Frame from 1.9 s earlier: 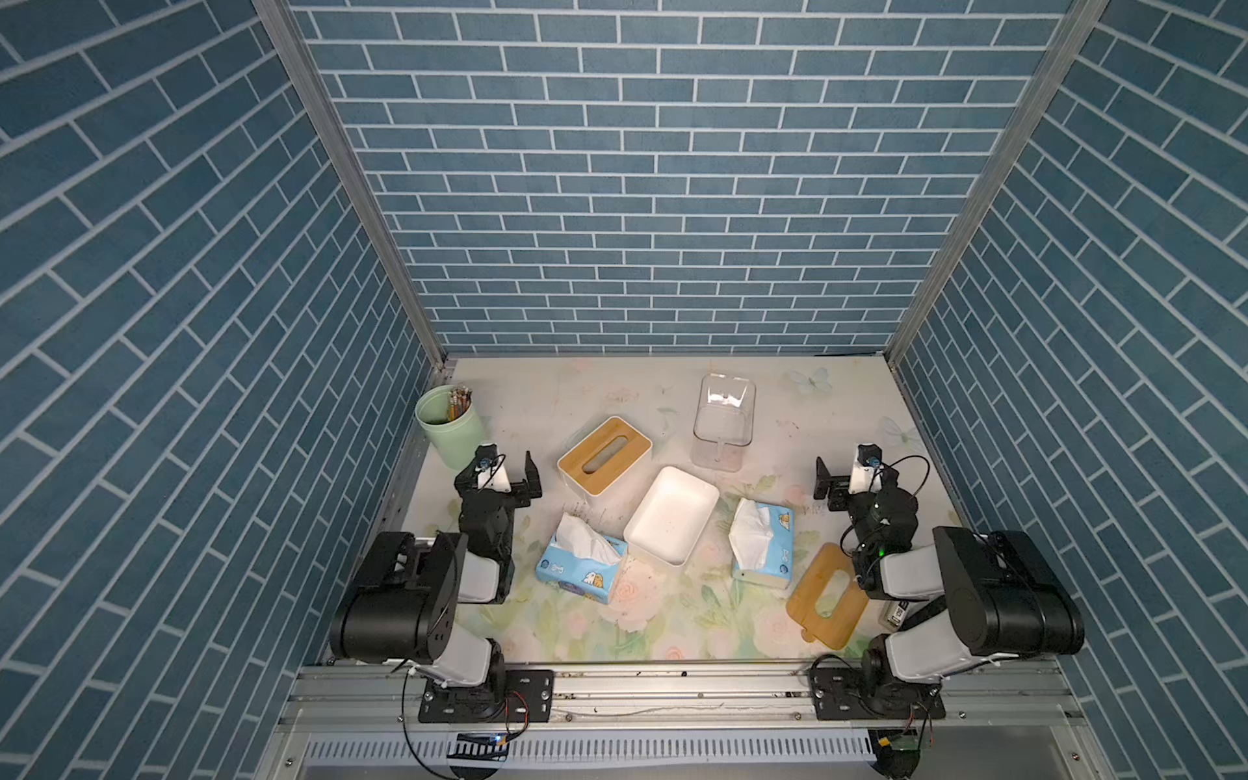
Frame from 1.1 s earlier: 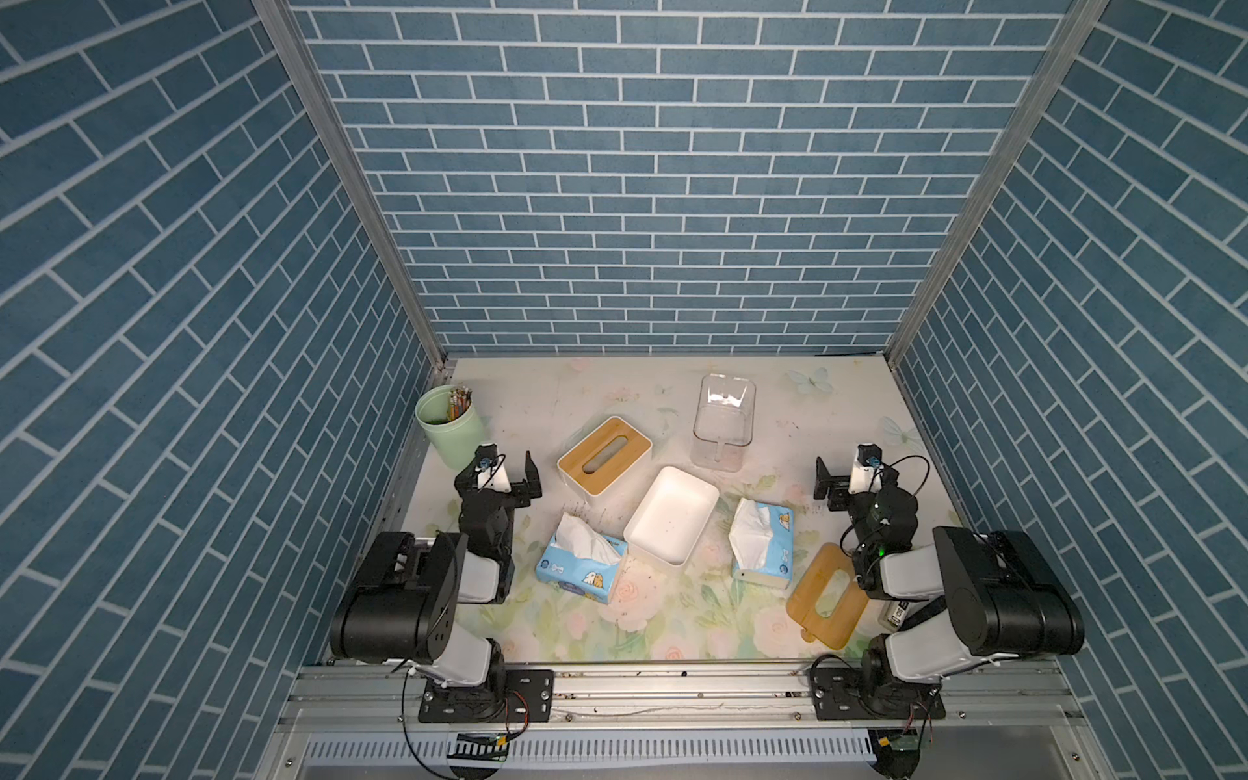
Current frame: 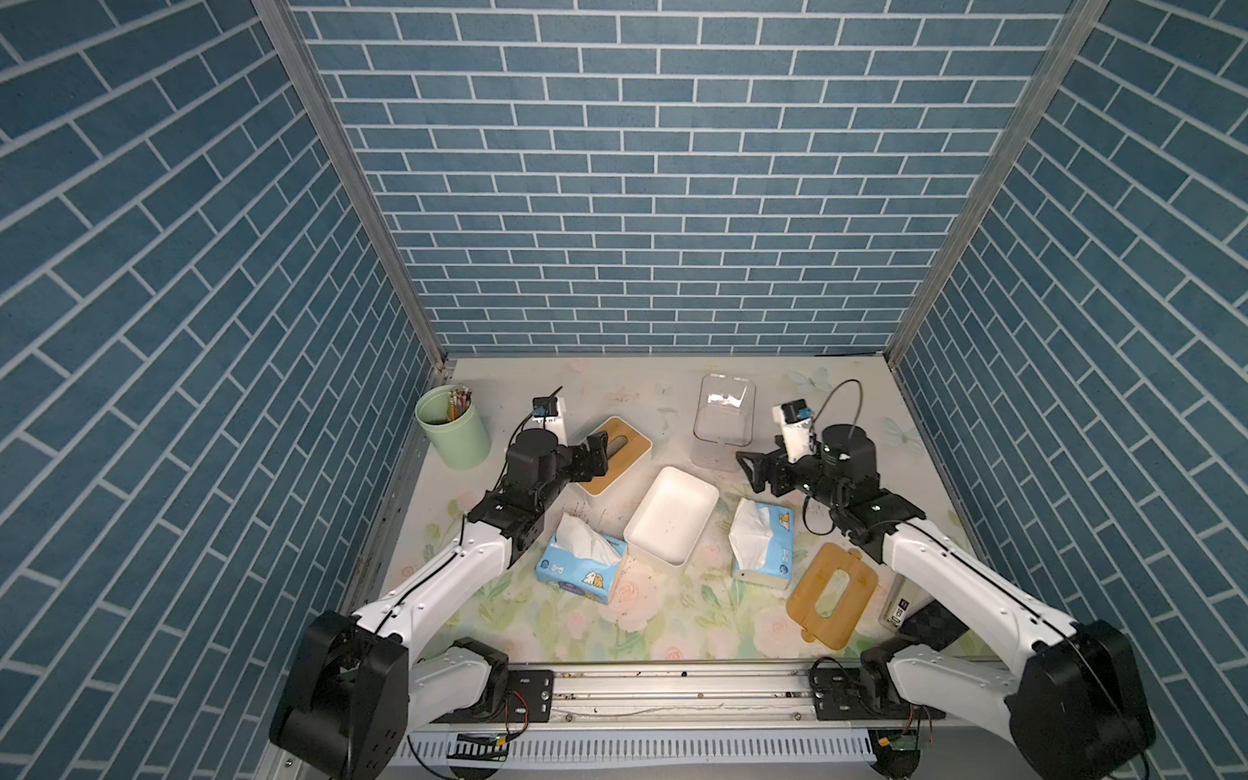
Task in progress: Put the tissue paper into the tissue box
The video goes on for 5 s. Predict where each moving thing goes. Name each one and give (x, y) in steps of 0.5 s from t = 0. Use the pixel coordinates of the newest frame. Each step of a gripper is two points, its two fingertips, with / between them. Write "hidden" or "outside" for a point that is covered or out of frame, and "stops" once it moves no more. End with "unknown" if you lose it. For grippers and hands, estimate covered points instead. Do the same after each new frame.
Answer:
white tissue box base: (671, 517) (672, 515) (672, 514) (681, 503) (690, 487) (684, 485) (675, 491) stops
robot's left gripper: (563, 437)/(606, 435) (564, 452)/(610, 451) (563, 456)/(610, 455) (567, 458)/(614, 458) (586, 472)/(631, 475) (575, 470)/(621, 471) (566, 465)/(613, 464) (551, 471)/(597, 466) (524, 500)/(567, 485) stops
robot's right gripper: (737, 455)/(775, 439) (688, 487)/(713, 466) (686, 478)/(699, 466) (703, 471)/(708, 467) (729, 471)/(733, 470) (715, 478)/(725, 477) (697, 485)/(716, 484) (684, 492)/(710, 483) (617, 589)/(638, 575) (600, 583)/(619, 575) (616, 563)/(617, 563)

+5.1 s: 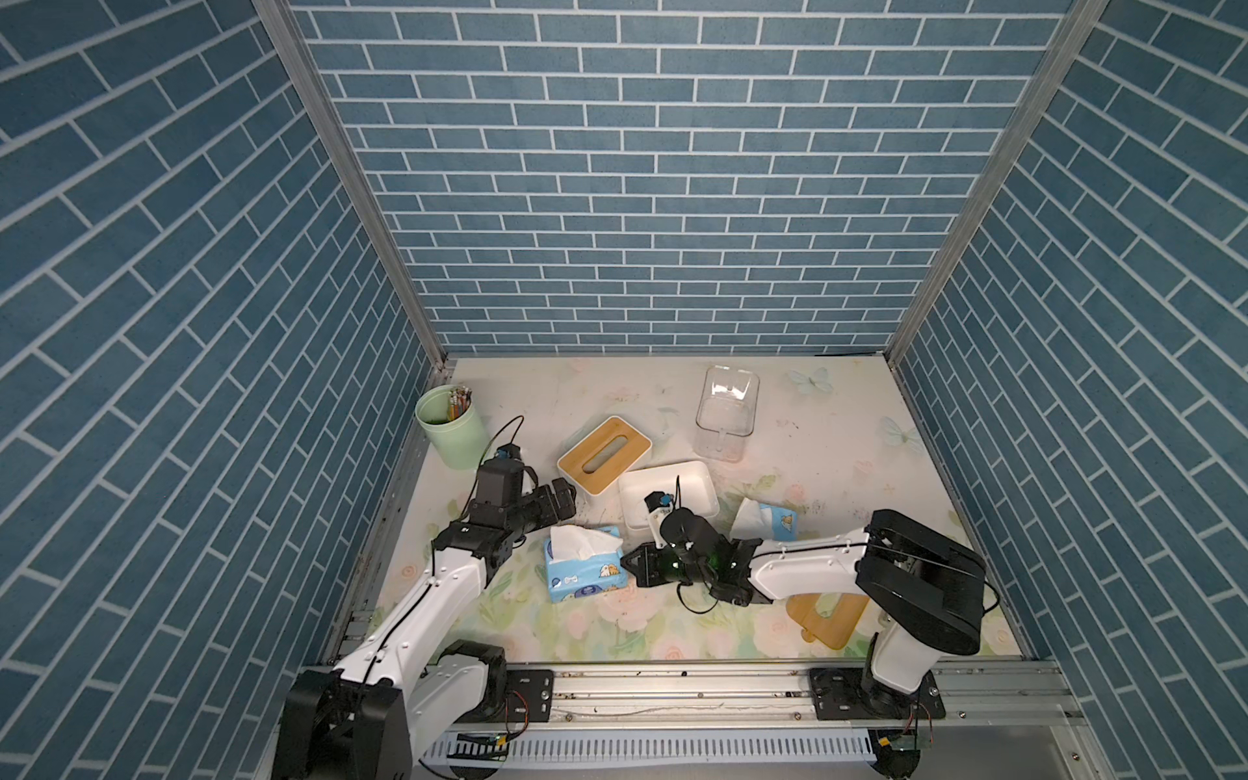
blue tissue pack: (585, 564) (601, 559) (597, 559) (601, 540) (625, 517) (656, 502) (671, 495) stops
robot's left gripper: (532, 505)/(574, 490) (535, 505)/(577, 491) (536, 504)/(577, 490) (530, 491)/(572, 478) (532, 464)/(575, 452) (563, 464)/(605, 457) (566, 466)/(609, 458) (566, 464)/(609, 456) (579, 476)/(623, 471) (577, 476)/(621, 471) (568, 475)/(612, 470)
robot's right gripper: (623, 561)/(623, 561) (636, 559)/(646, 558) (624, 559)/(634, 558) (629, 543)/(629, 543) (684, 488)/(684, 488) (714, 476)/(714, 476) (699, 491)/(704, 491) (701, 483)/(715, 480) (693, 494)/(731, 481) stops

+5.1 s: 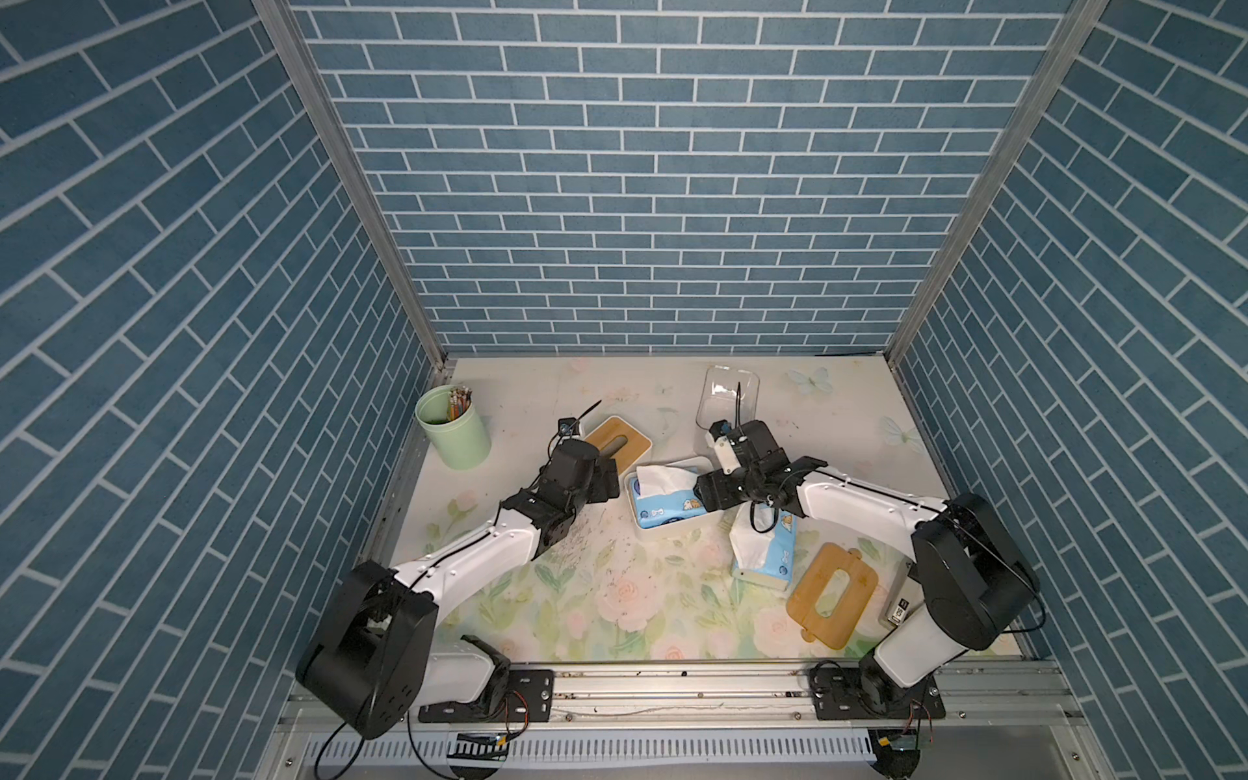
white-rimmed wooden slotted lid: (605, 456) (605, 456) (605, 456) (604, 455) (609, 447) (643, 430) (670, 457) (674, 469) (677, 475) stops
robot's left gripper: (569, 470)/(612, 466) (590, 454)/(624, 467) (590, 456)/(618, 478) (594, 460)/(615, 480) (597, 460)/(614, 475) (610, 430)/(629, 449) (657, 481)/(667, 504) (663, 484)/(672, 507) stops
robot's right gripper: (695, 491)/(728, 479) (702, 475)/(736, 459) (708, 486)/(741, 470) (709, 487)/(742, 471) (711, 488)/(744, 472) (736, 478)/(771, 467) (755, 464)/(793, 456) (754, 469)/(792, 461) stops

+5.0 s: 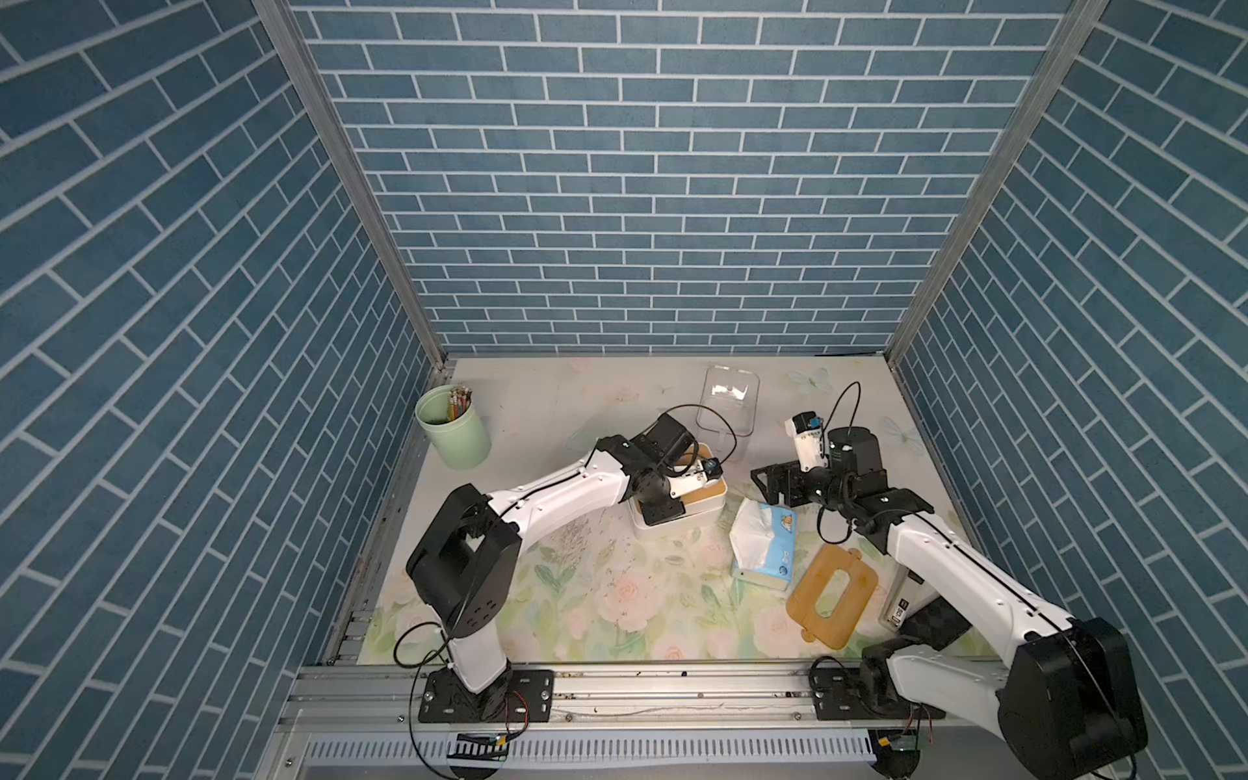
white tissue box base: (679, 495) (677, 495) (676, 496) (674, 498) (672, 499) (671, 499) (668, 500) (659, 505) stops
white-rimmed wooden slotted lid: (679, 484) (676, 482) (675, 482) (672, 482) (668, 482) (667, 484) (666, 485) (657, 493) stops
robot's left gripper: (665, 491)/(674, 514) (665, 491)/(675, 514) (667, 470)/(691, 508) (600, 470)/(645, 480) (607, 492)/(645, 487) (617, 510)/(643, 504) (614, 507)/(639, 500) (599, 488)/(628, 481) (606, 490)/(637, 485) stops
robot's right gripper: (752, 474)/(789, 466) (746, 478)/(781, 471) (743, 479)/(776, 472) (710, 477)/(740, 466) (692, 484)/(719, 474) (691, 486)/(717, 476) (693, 494)/(718, 486) (691, 513)/(714, 506) (686, 501)/(709, 496) (682, 503)/(702, 501) (679, 502)/(697, 501)

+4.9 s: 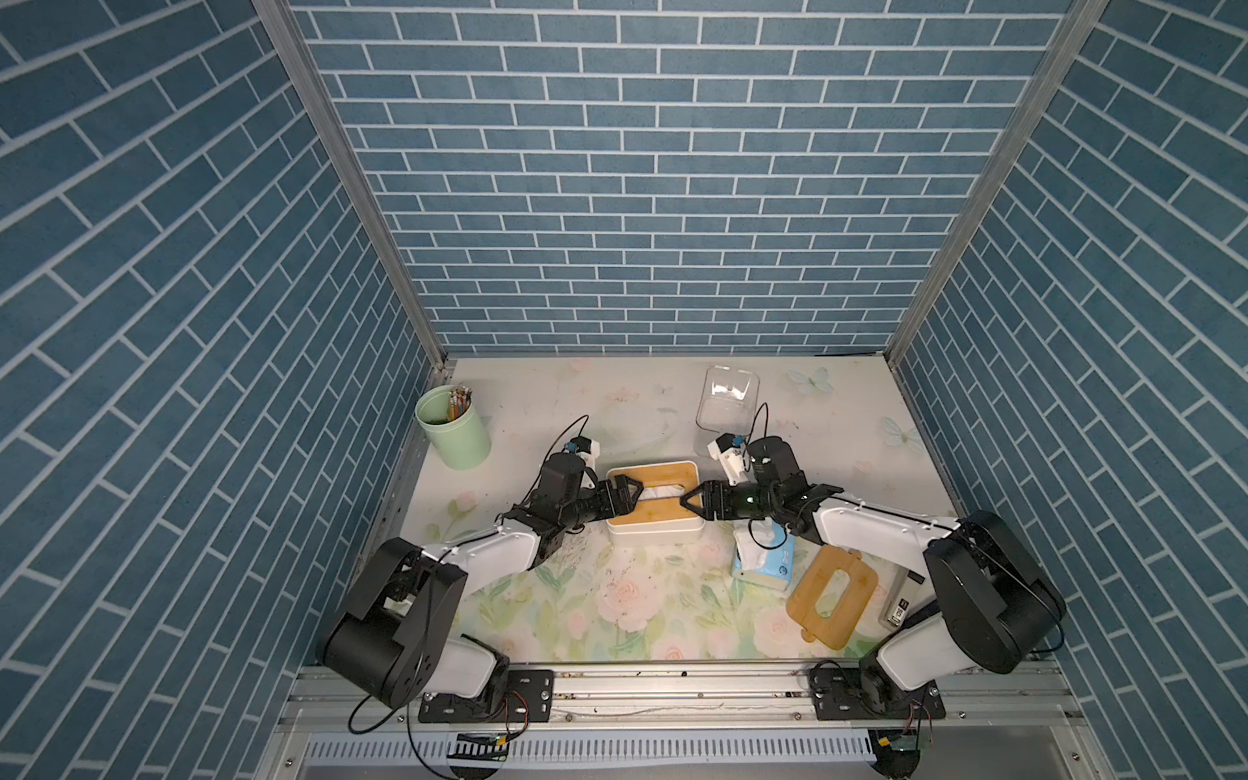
robot's left gripper: (610, 494)/(643, 487) (607, 494)/(644, 488) (606, 493)/(645, 488) (607, 489)/(645, 484) (602, 488)/(641, 482) (597, 493)/(638, 490) (595, 487)/(634, 483) (592, 489)/(627, 483) (616, 468)/(638, 478) (624, 490)/(632, 500) (628, 495)/(631, 499)
robot's right gripper: (680, 502)/(698, 502) (674, 502)/(698, 500) (676, 505)/(699, 502) (678, 506)/(696, 505) (675, 504)/(690, 506) (679, 503)/(701, 501) (677, 502)/(696, 500) (679, 500)/(700, 495) (690, 491)/(715, 480) stops

